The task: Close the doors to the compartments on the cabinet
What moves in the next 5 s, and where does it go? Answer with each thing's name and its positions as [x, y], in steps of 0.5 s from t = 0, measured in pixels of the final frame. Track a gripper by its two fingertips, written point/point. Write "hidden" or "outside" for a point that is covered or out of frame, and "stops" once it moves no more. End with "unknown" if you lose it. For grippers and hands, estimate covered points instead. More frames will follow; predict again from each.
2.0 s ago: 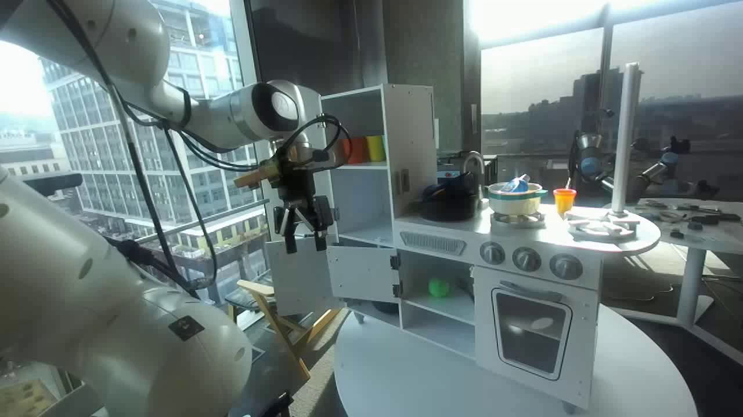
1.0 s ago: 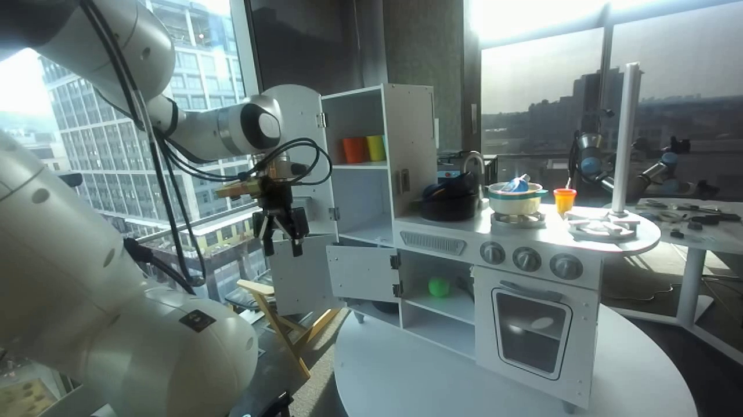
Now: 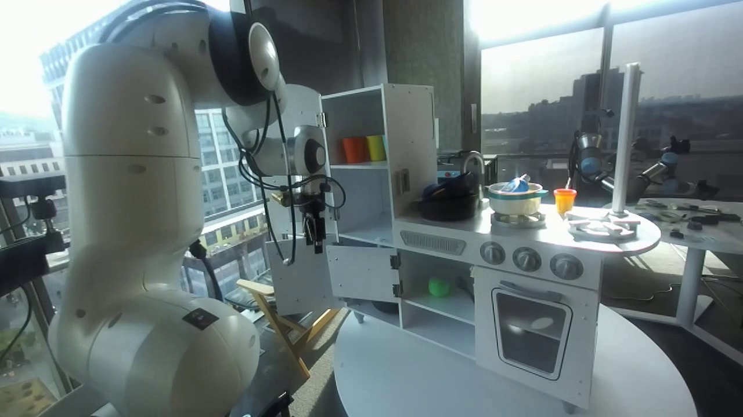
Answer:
small white cupboard door: [361, 273] [361, 273] [361, 273] [361, 277] [360, 280] [365, 290] [383, 299] [396, 301] [381, 299] [366, 291] [366, 281]
gripper: [319, 253]/[310, 246] [324, 247]/[324, 236] [329, 257]/[334, 245] [329, 265]/[335, 253] [336, 267]/[342, 259] [344, 274]/[351, 270] [369, 295]/[377, 293] [386, 280]/[396, 278] [367, 275]/[377, 271] [353, 271]/[357, 263] [331, 260]/[335, 246]

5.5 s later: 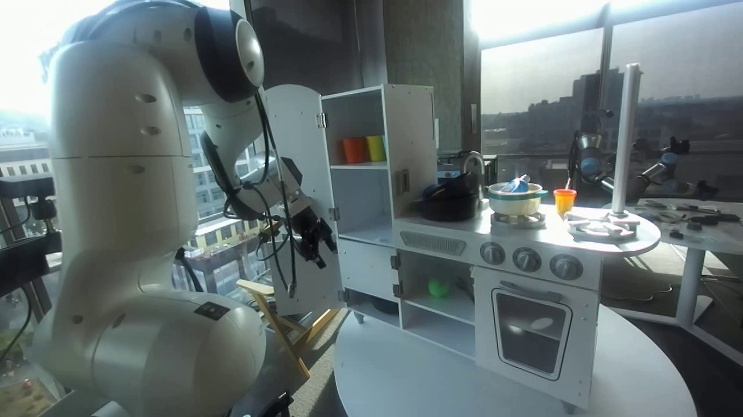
small white cupboard door: [367, 271] [364, 272] [361, 273] [361, 273] [361, 274] [371, 283] [390, 296] [398, 302] [393, 302] [389, 302] [396, 301]
gripper: [324, 266]/[333, 250] [333, 272]/[344, 256] [335, 266]/[347, 249] [335, 251]/[345, 233] [330, 269]/[340, 252] [344, 278]/[358, 264] [364, 271]/[377, 261] [384, 244]/[396, 235] [366, 244]/[377, 233] [359, 251]/[367, 240] [362, 290]/[368, 283]

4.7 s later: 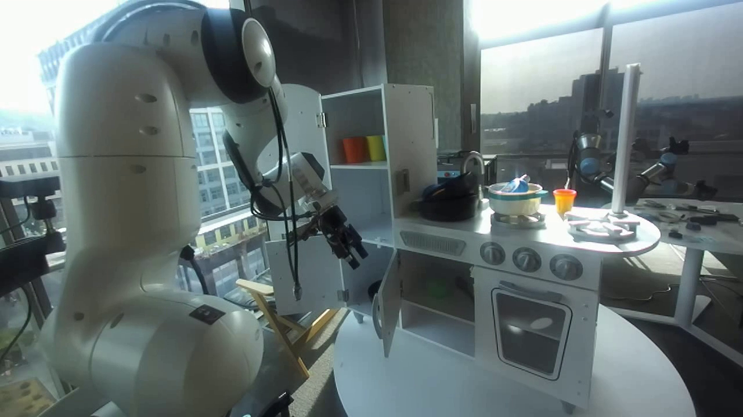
small white cupboard door: [389, 301] [402, 301] [414, 300] [423, 295] [431, 291] stops
gripper: [358, 266]/[365, 257] [371, 304]/[378, 299] [402, 304]/[414, 298] [406, 312]/[424, 301] [415, 312]/[432, 294] [430, 310]/[443, 286] [409, 307]/[421, 284] [366, 275]/[369, 258] [328, 251]/[322, 236] [321, 248]/[313, 235] [308, 233]/[297, 218]

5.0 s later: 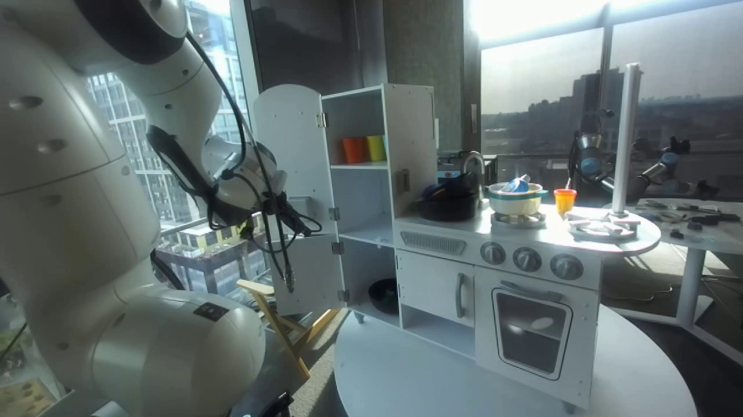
gripper: [308, 233]/[297, 218] [296, 222]/[281, 210] [283, 241]/[269, 229] [281, 232]/[266, 220] [287, 247]/[275, 237] [297, 248]/[285, 239] [311, 242]/[297, 236] [307, 234]/[294, 228] [285, 244]/[271, 237] [276, 251]/[262, 243] [294, 249]/[281, 242]

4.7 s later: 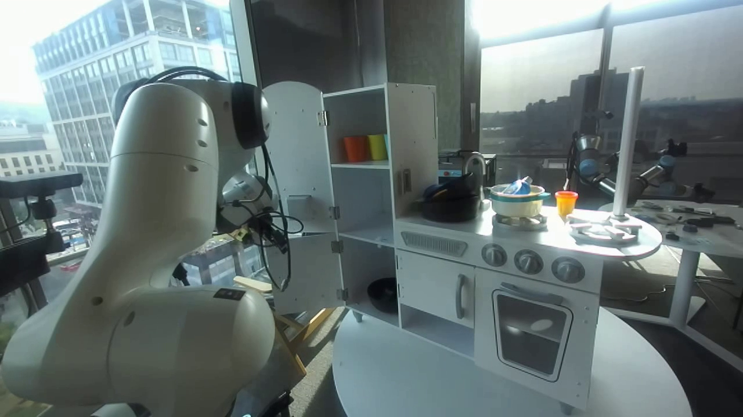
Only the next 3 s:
white square toy fridge door: [305, 276] [305, 276] [305, 281] [315, 291] [349, 294] [364, 288] [368, 283]
gripper: [284, 251]/[270, 244] [300, 250]/[286, 243] [308, 253]/[294, 248] [327, 255]/[312, 253] [354, 258]/[338, 263] [369, 231]/[356, 242] [346, 212]/[331, 217]

